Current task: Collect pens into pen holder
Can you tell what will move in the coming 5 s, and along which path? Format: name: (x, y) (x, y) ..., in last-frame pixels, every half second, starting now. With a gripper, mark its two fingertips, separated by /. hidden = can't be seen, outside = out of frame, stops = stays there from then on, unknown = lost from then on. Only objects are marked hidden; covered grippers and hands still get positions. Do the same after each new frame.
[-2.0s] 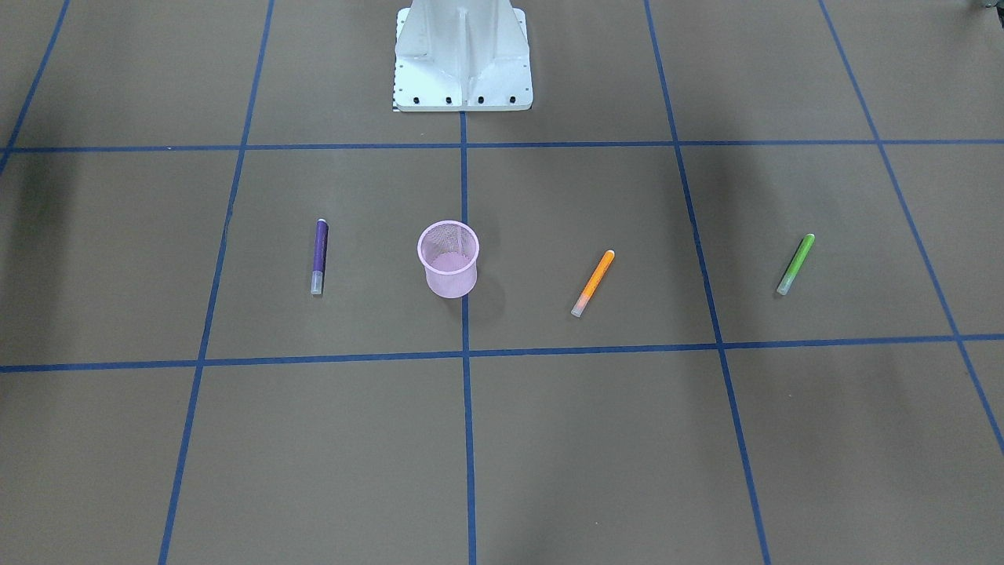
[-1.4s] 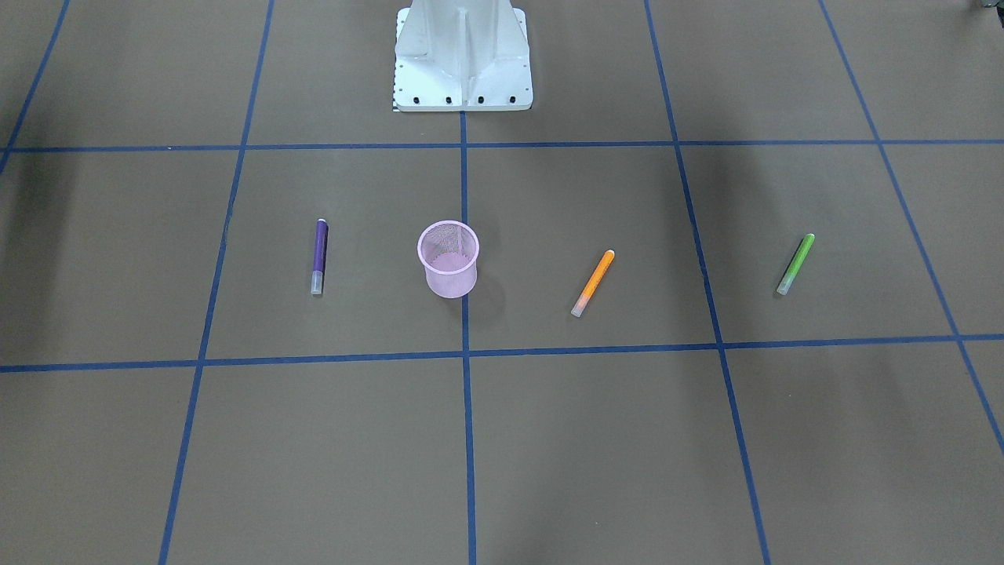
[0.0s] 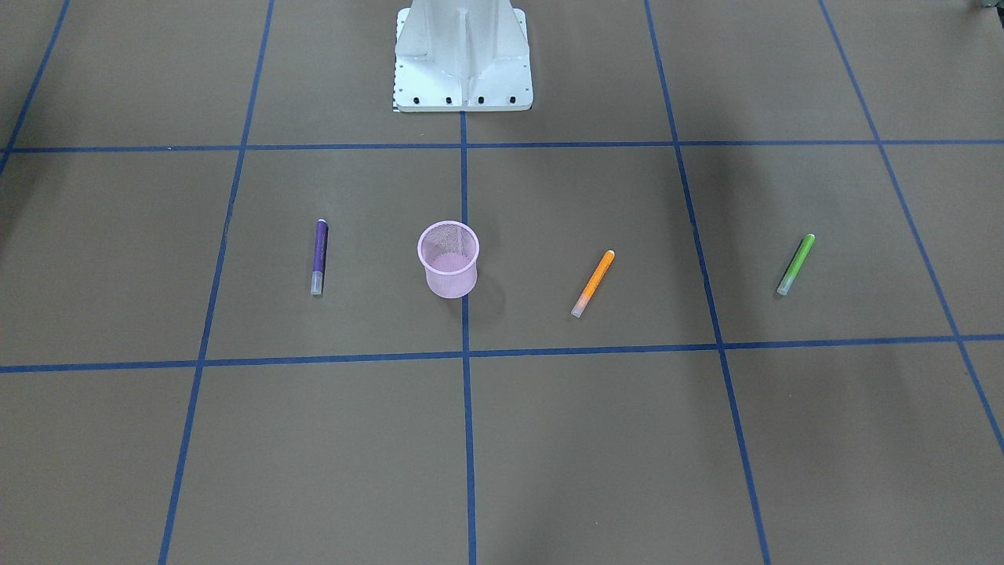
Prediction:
yellow pen: hidden hidden hidden hidden hidden hidden hidden hidden hidden (3, 281) (101, 281)
robot's right gripper: outside outside outside outside outside outside outside outside outside outside (128, 293)/(117, 293)

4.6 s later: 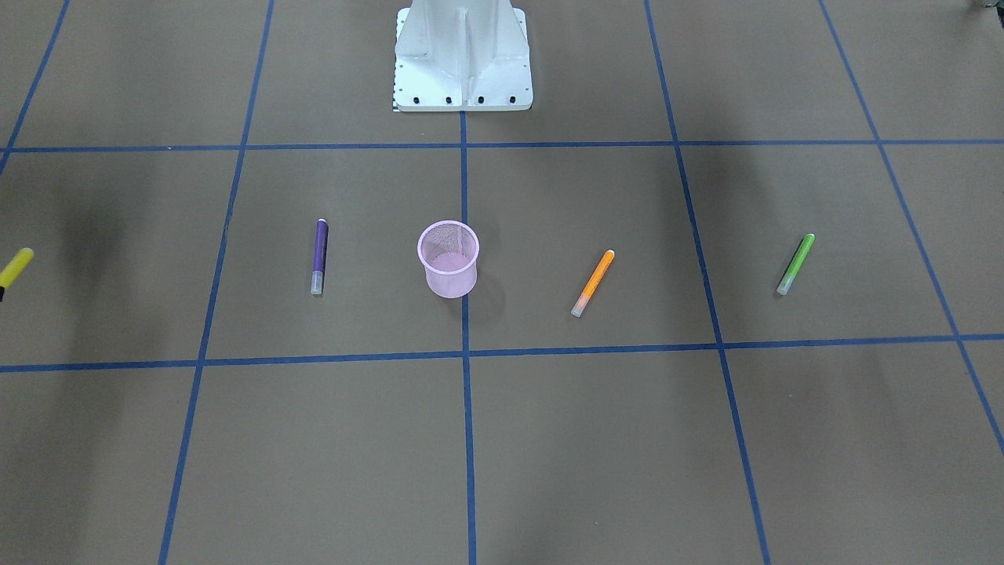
yellow pen: (3, 281) (130, 281) (256, 281) (336, 273) (379, 258) (422, 242) (440, 250) (450, 259) stops
robot's left gripper: outside outside outside outside outside outside outside/(966, 216) (955, 256)/(897, 234) (875, 265)/(825, 241) (813, 259)/(771, 230) (816, 270)/(773, 240)
robot's right gripper: (4, 297)/outside (168, 293)/(158, 293) (298, 289)/(288, 288) (365, 273)/(354, 273) (404, 256)/(393, 257) (427, 243)/(417, 245) (443, 234)/(400, 241) (382, 251)/(325, 255) (211, 269)/(154, 269) (112, 268)/(57, 270) (99, 267)/(44, 269)

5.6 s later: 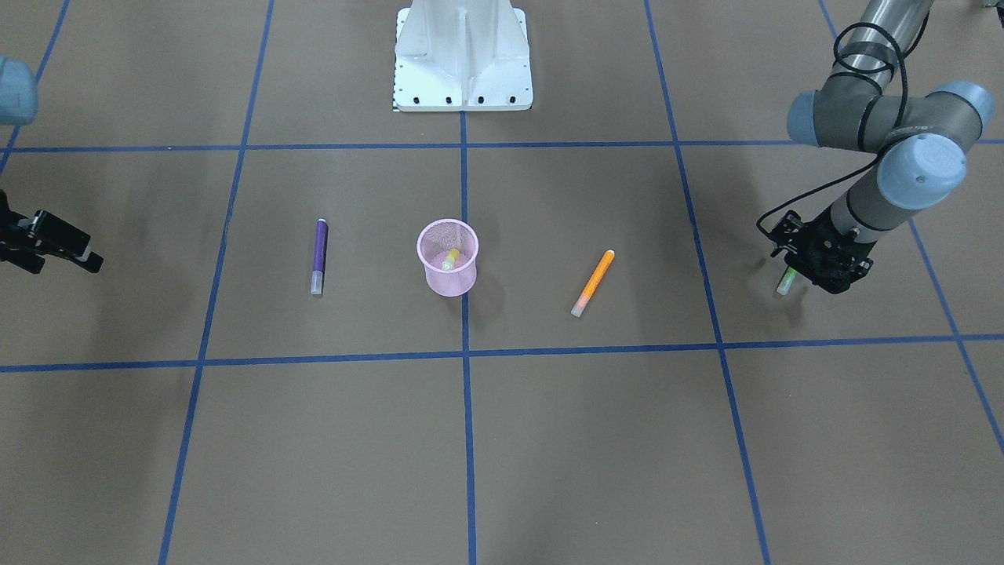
green pen: (795, 265) (795, 265) (792, 266) (784, 270) (748, 274) (607, 261) (492, 249) (452, 241) (431, 240) (436, 246) (440, 251)
robot's left gripper: (813, 281)/(774, 255) (811, 281)/(779, 260) (805, 278)/(785, 264) (803, 273)/(795, 268) (752, 277)/(743, 271) (601, 268)/(593, 260) (478, 250)/(471, 244) (438, 248)/(431, 242) (427, 239)/(420, 233) (428, 237)/(419, 229) (449, 243)/(414, 216)

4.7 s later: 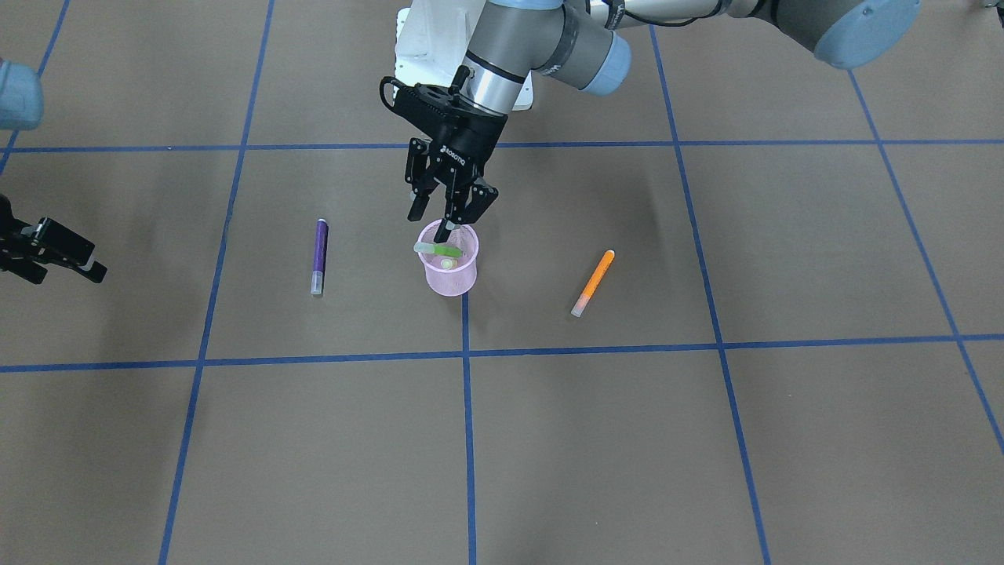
robot's left gripper: (437, 241)/(414, 223) (493, 250)/(445, 216) (656, 256)/(597, 233) (759, 250)/(693, 238) (782, 234)/(717, 225) stops
robot's right gripper: (101, 278)/(45, 280) (165, 281)/(109, 282) (278, 249)/(224, 253) (327, 232)/(275, 234) (337, 244)/(292, 246) (336, 258)/(299, 260) (327, 261)/(306, 262) stops

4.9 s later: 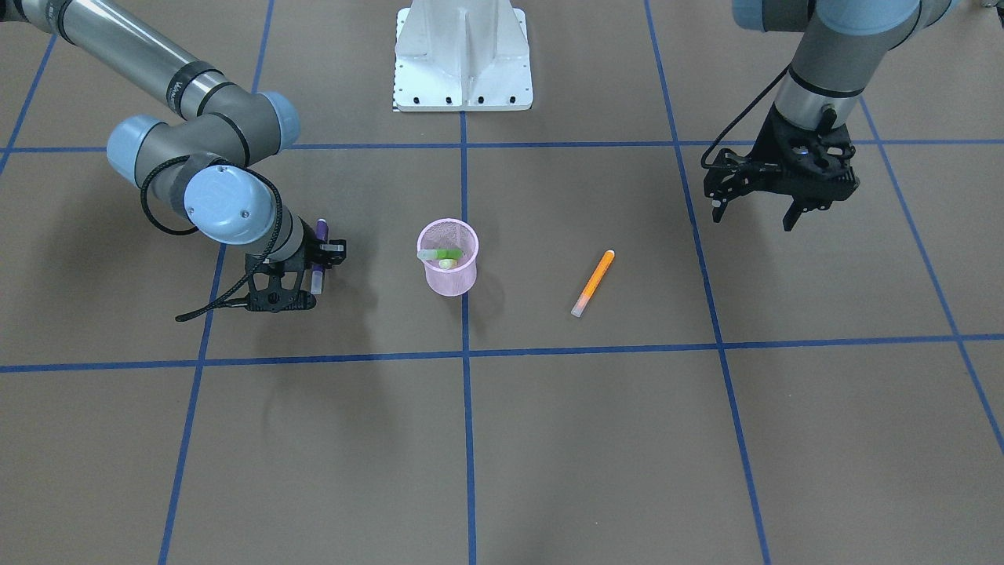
purple pen: (318, 257) (323, 253) (339, 247) (357, 240) (391, 240) (418, 247) (441, 257) stops
robot's left gripper: (783, 228)/(718, 220) (783, 226)/(718, 217) (784, 227)/(718, 217) (782, 228)/(717, 218) (782, 228)/(717, 219) (782, 229)/(717, 220) (782, 232)/(717, 223) (769, 244)/(704, 235) (701, 266)/(642, 253) (636, 273)/(587, 254) (605, 288)/(569, 266)
robot's right gripper: (328, 262)/(308, 263) (327, 260)/(317, 261) (347, 244)/(336, 245) (368, 246)/(356, 245) (396, 246)/(385, 245) (423, 244)/(412, 243) (434, 240)/(417, 238) (444, 230)/(386, 227) (330, 249)/(267, 249) (198, 261)/(132, 265) (139, 267)/(71, 275)

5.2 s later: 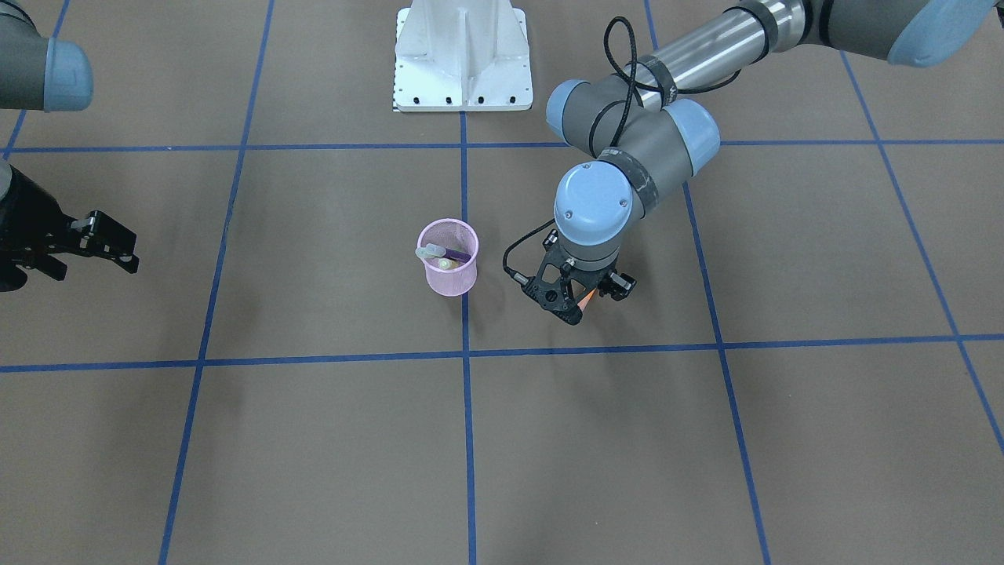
orange pen: (593, 282) (593, 282) (593, 282) (593, 282) (589, 281) (563, 276) (524, 266) (475, 253) (445, 245) stops
robot's left gripper: (602, 291)/(572, 271) (605, 296)/(577, 277) (602, 292)/(577, 275) (602, 292)/(579, 276) (596, 287)/(589, 282) (578, 285)/(570, 280) (521, 258)/(511, 253) (466, 259)/(456, 253) (446, 242)/(437, 236) (440, 235)/(431, 230) (448, 239)/(425, 226)

